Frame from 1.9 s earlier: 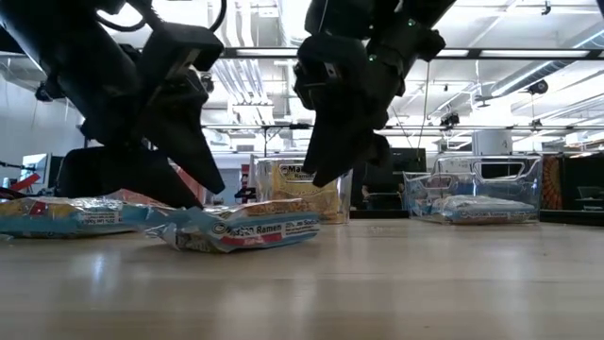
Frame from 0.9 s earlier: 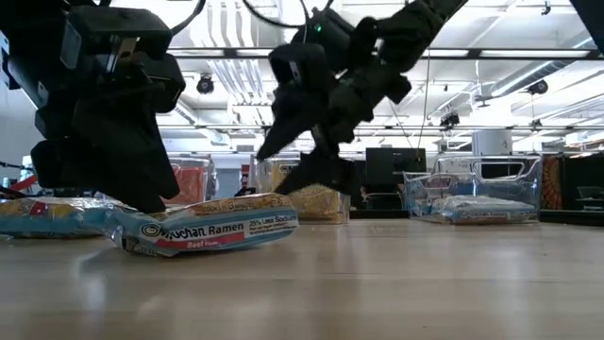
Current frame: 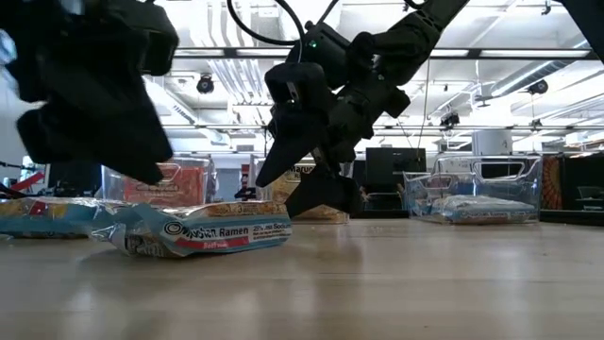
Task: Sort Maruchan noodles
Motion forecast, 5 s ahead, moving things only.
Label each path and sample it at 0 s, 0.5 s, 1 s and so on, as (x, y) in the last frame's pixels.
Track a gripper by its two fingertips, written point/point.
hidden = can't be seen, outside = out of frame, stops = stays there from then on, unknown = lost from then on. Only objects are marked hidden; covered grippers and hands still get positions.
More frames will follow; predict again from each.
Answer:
blue beef ramen packet: (195, 229) (195, 215) (195, 201) (202, 195) (215, 196) (231, 196) (249, 196) (286, 170) (335, 127) (379, 122) (411, 130)
robot's left gripper: (156, 181)/(164, 162) (105, 258)/(113, 249) (118, 257)/(128, 250) (132, 256)/(143, 249) (153, 250)/(166, 244) (163, 246)/(177, 238) (180, 205)/(195, 192) (209, 141)/(223, 123) (234, 134)/(249, 120) (289, 131)/(301, 122) (309, 125)/(317, 118)
robot's right gripper: (261, 186)/(278, 216) (254, 178)/(271, 210) (221, 116)/(234, 157) (224, 126)/(239, 164) (219, 139)/(237, 172) (219, 183)/(234, 207) (237, 183)/(247, 201) (298, 166)/(304, 177) (338, 121)/(344, 129) (382, 116)/(390, 121) (414, 127)/(424, 130)

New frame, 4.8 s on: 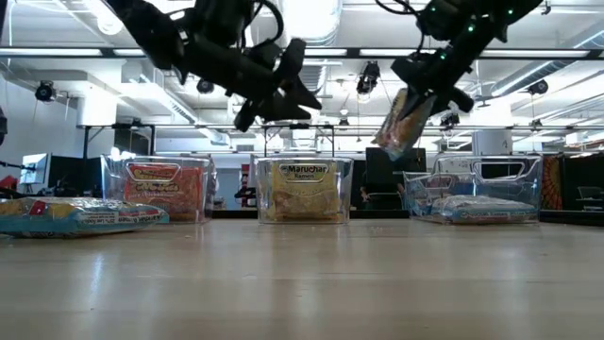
blue beef ramen packet: (404, 125) (420, 138) (430, 151) (429, 164) (437, 171) (447, 178) (457, 184) stops
robot's left gripper: (312, 114)/(320, 106) (309, 126)/(316, 119) (313, 110)/(321, 102) (312, 114)/(320, 107) (312, 116)/(320, 108) (311, 120)/(318, 113) (313, 119)/(320, 112) (312, 141)/(320, 131) (299, 151)/(311, 135) (185, 171)/(199, 165) (78, 167)/(90, 170)
robot's right gripper: (401, 118)/(410, 122) (426, 137)/(435, 138) (431, 148)/(440, 149) (426, 154)/(434, 156) (439, 160)/(454, 160) (434, 148)/(448, 147) (391, 112)/(403, 122) (365, 95)/(375, 111) (369, 76)/(374, 99) (381, 86)/(387, 109) (375, 92)/(385, 111)

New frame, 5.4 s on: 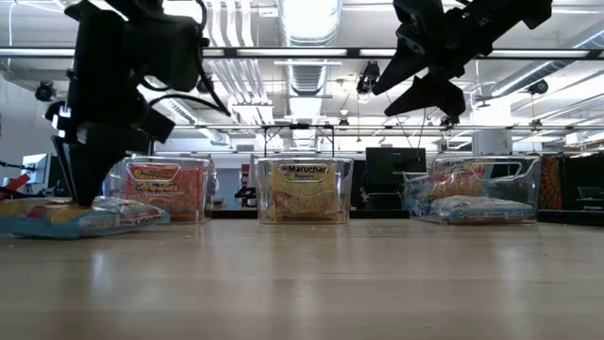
blue ramen packet: (77, 218) (157, 218) (276, 219) (303, 219) (303, 219) (300, 219) (304, 218) (316, 218) (315, 216) (316, 213) (316, 209)
robot's left gripper: (75, 197)/(81, 203) (149, 207)/(162, 206) (284, 204)/(300, 197) (274, 180)/(287, 177) (301, 173)/(296, 173) (304, 185)/(301, 188) (278, 210)/(285, 210) (311, 163)/(324, 156) (257, 204)/(272, 199) (259, 227)/(274, 220) (252, 235)/(267, 229)
robot's right gripper: (374, 93)/(385, 112) (374, 94)/(385, 113) (374, 95)/(386, 113) (376, 94)/(388, 113) (391, 117)/(402, 134) (400, 134)/(412, 151) (396, 131)/(409, 148) (395, 130)/(408, 148) (395, 130)/(409, 148) (384, 121)/(399, 143) (354, 172)/(372, 196)

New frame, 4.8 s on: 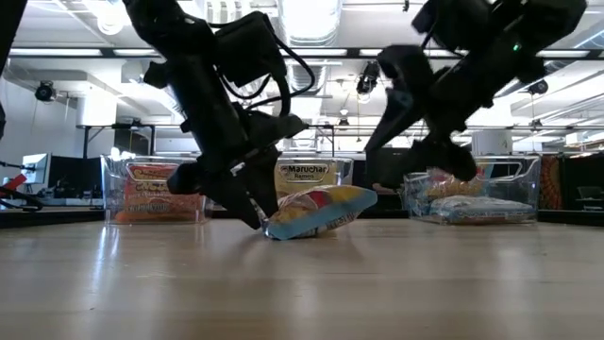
blue ramen packet: (318, 212) (312, 206) (313, 211) (314, 210) (314, 209) (314, 207) (313, 206) (314, 203) (324, 200) (352, 176) (393, 139)
robot's left gripper: (255, 230)/(271, 224) (252, 236)/(267, 231) (248, 239)/(263, 234) (246, 241)/(260, 236) (245, 241)/(259, 237) (245, 241)/(259, 237) (244, 242)/(258, 237) (252, 237)/(266, 231) (258, 173)/(271, 164) (256, 159)/(268, 150) (258, 158)/(270, 149)
robot's right gripper: (366, 152)/(382, 176) (326, 172)/(341, 199) (323, 186)/(339, 210) (329, 167)/(345, 191) (334, 176)/(350, 197) (319, 182)/(334, 204) (306, 189)/(322, 210) (309, 192)/(317, 204) (318, 192)/(325, 203) (348, 141)/(352, 151) (407, 105)/(408, 112)

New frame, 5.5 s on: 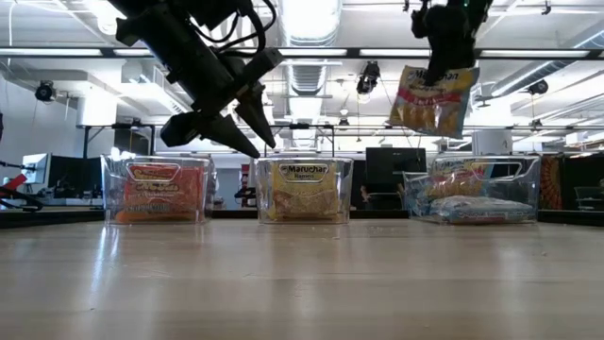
blue ramen packet: (433, 102) (460, 146) (475, 170) (476, 175) (478, 180) stops
robot's left gripper: (259, 156)/(272, 147) (258, 162)/(271, 154) (258, 165)/(271, 157) (258, 165)/(271, 158) (258, 166)/(271, 158) (260, 165)/(273, 157) (305, 152)/(318, 137) (354, 160)/(370, 138) (491, 121)/(520, 83) outside outside
robot's right gripper: (428, 85)/(430, 89) (461, 130)/(464, 131) (470, 162)/(472, 162) (471, 161)/(475, 158) (463, 147)/(470, 143) (424, 115)/(432, 126) (448, 94)/(456, 114) (555, 61)/(568, 93) outside outside outside

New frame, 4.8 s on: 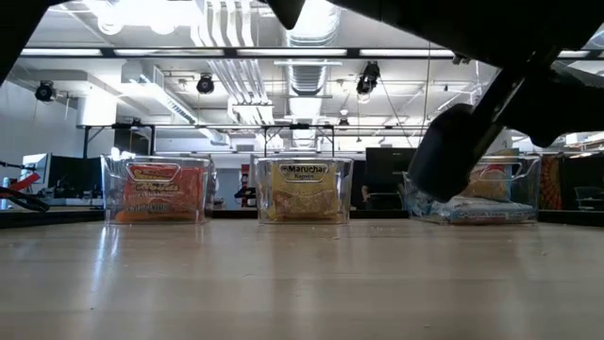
orange Saucy Noods packet: hidden (587, 236) (541, 221) (485, 208) (466, 204) (471, 204) (481, 205) (491, 206) (484, 209) (489, 209) (483, 201)
yellow ramen packet: hidden hidden (587, 245) (566, 233) (551, 226) stops
robot's left gripper: outside outside outside (518, 129)/(566, 102) (417, 131)/(448, 119) (439, 174)/(471, 162) (384, 236)/(404, 234) (387, 244)/(406, 241) (432, 183)/(454, 177) (419, 206)/(438, 202) (414, 231)/(434, 228)
robot's right gripper: outside outside outside (501, 194)/(515, 206) (463, 144)/(480, 162) (464, 137)/(478, 157) (470, 135)/(482, 156) (465, 131)/(478, 154) (488, 152)/(499, 168) (480, 155)/(492, 175) (471, 156)/(483, 178)

